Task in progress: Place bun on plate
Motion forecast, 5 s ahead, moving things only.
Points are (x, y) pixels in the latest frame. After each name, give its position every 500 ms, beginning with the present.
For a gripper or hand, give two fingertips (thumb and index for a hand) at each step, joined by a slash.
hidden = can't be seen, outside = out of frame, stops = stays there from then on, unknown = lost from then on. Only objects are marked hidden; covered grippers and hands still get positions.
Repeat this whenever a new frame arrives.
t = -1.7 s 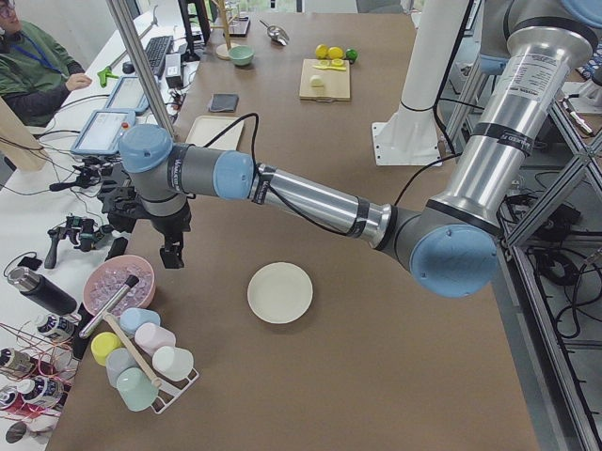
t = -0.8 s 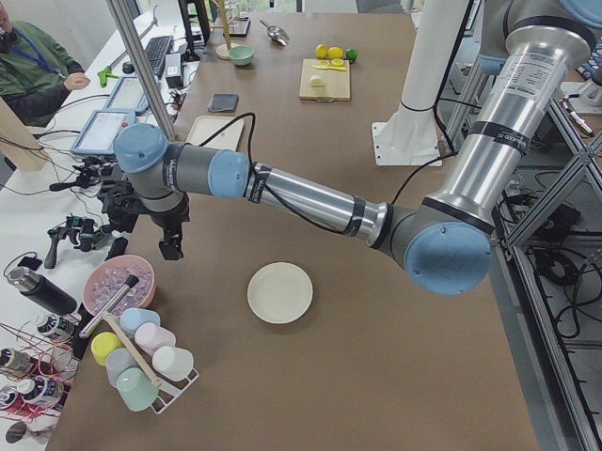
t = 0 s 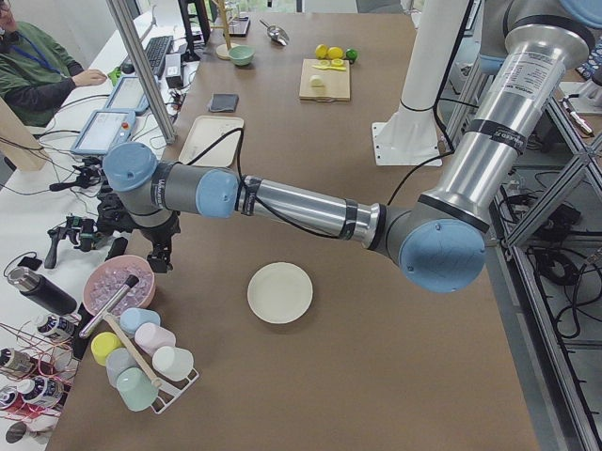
round cream plate: (280, 292) (280, 292) (280, 292) (280, 292) (280, 292) (280, 292) (280, 292) (280, 292) (281, 290) (279, 282) (257, 244)
human hand on the left: (99, 72)/(106, 80) (104, 71)/(111, 75) (109, 70)/(116, 71) (113, 70)/(119, 68) (112, 70)/(119, 68) (112, 70)/(119, 68) (112, 69)/(119, 67) (114, 69)/(121, 68) (110, 68)/(118, 66) (105, 66)/(113, 63) (93, 57)/(99, 60)
robot's left gripper: (169, 267)/(177, 234) (171, 261)/(182, 229) (190, 279)/(205, 251) (213, 304)/(231, 276) (234, 320)/(254, 295) (247, 322)/(266, 299) (253, 325)/(271, 304) (256, 325)/(272, 305) (261, 320)/(270, 309) (260, 309)/(261, 308) (242, 272)/(243, 271)

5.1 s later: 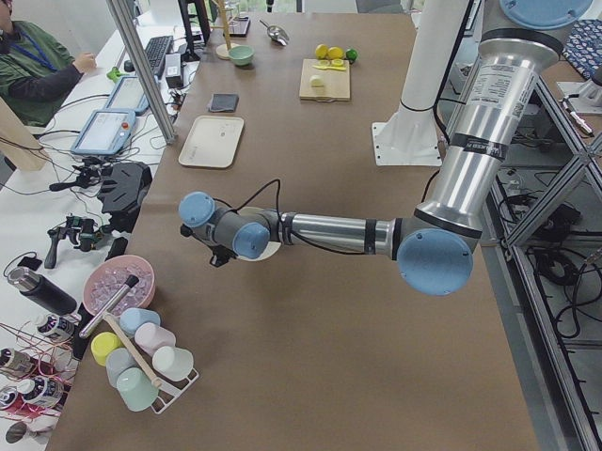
round cream plate: (252, 235) (243, 169) (250, 134) (266, 127) (283, 128) (292, 133) (293, 137) stops
human hand on the left: (90, 55)/(96, 59) (80, 69)/(85, 75) outside outside outside outside outside outside outside outside outside
robot's left gripper: (235, 258)/(236, 257) (226, 196)/(227, 195) (240, 153)/(240, 152) (261, 145)/(261, 145) (281, 147)/(281, 147) (290, 148)/(290, 147) (285, 149)/(289, 137) (254, 147)/(261, 126) (219, 158)/(229, 136) (210, 173)/(222, 150) (211, 180)/(223, 157)
robot's right gripper: (270, 11)/(269, 4) (271, 16)/(270, 9) (271, 17)/(270, 9) (271, 16)/(270, 9) (271, 16)/(269, 9) (270, 16)/(268, 8) (267, 15)/(265, 8) (265, 20)/(264, 12) (271, 40)/(272, 32) (291, 55)/(291, 48) (306, 66)/(306, 58)

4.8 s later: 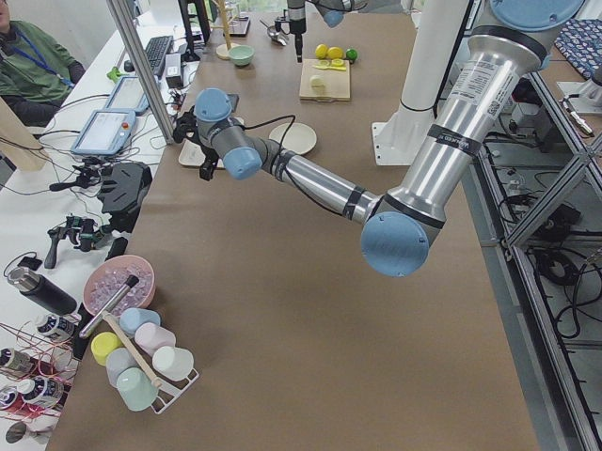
pale yellow bun: (316, 81) (316, 81) (316, 81) (316, 81) (316, 81) (316, 81) (312, 79) (303, 76) (292, 74) (286, 84) (284, 99)
robot's right gripper: (303, 63)/(303, 55) (312, 70)/(311, 61) (316, 77)/(315, 67) (316, 79)/(314, 69) (315, 82)/(314, 72) (314, 82)/(313, 76) (313, 80)/(313, 79) (307, 77)/(307, 76) (289, 73)/(289, 72) (273, 77)/(273, 77) (273, 93)/(273, 92)

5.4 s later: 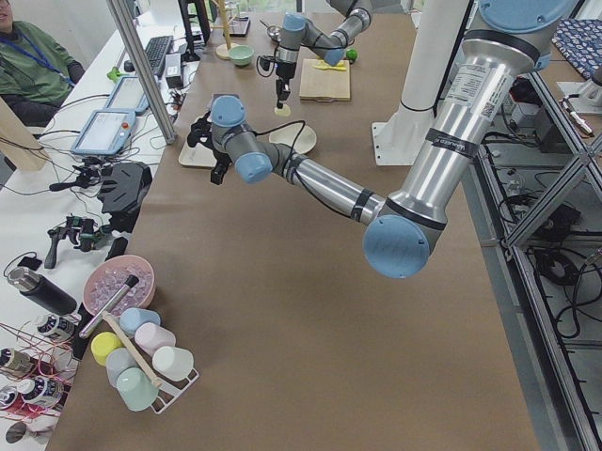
pale yellow bun: (282, 110) (284, 128) (286, 137) stops
robot's left gripper: (219, 182)/(231, 160) (219, 183)/(231, 161) (218, 187)/(230, 165) (216, 188)/(228, 166) (207, 187)/(219, 165) (187, 195)/(199, 170) (165, 225)/(177, 198) (151, 242)/(163, 212) (146, 261)/(155, 227) (152, 276)/(159, 241) (155, 293)/(161, 259)
robot's right gripper: (279, 109)/(279, 108) (282, 124)/(281, 123) (284, 132)/(284, 131) (289, 134)/(283, 127) (277, 114)/(271, 107) (257, 80)/(252, 74) (249, 53)/(244, 47) (246, 23)/(242, 16) (256, 9)/(252, 2) (262, 10)/(259, 2) (261, 10)/(258, 2)

